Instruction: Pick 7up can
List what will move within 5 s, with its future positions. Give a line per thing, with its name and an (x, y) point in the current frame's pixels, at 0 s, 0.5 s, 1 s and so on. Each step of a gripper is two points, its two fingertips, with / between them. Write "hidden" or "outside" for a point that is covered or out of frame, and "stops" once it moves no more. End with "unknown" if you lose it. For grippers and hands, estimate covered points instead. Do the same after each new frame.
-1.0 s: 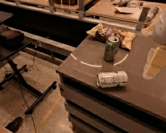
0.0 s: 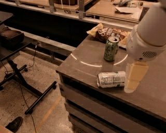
silver 7up can: (112, 79) (112, 79) (112, 79) (112, 79) (112, 79) (112, 79) (112, 79) (111, 76) (111, 76) (111, 75) (112, 74)
robot gripper: (129, 91)/(120, 45) (115, 100)/(105, 57) (106, 103)/(99, 62) (107, 101)/(101, 62) (108, 98)/(102, 61) (113, 96)/(105, 61) (115, 95)/(107, 61) (111, 89)/(107, 70) (110, 85)/(107, 73) (111, 85)/(108, 72) (111, 84)/(108, 71)

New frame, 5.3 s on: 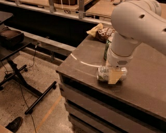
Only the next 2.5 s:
silver 7up can: (112, 74) (114, 71) (115, 69) (118, 69) (119, 67) (119, 66)
robot gripper: (112, 83)/(108, 70) (113, 80)/(110, 68) (114, 79)/(111, 66) (116, 78)/(113, 65) (117, 77)/(114, 63) (117, 75)/(114, 62)

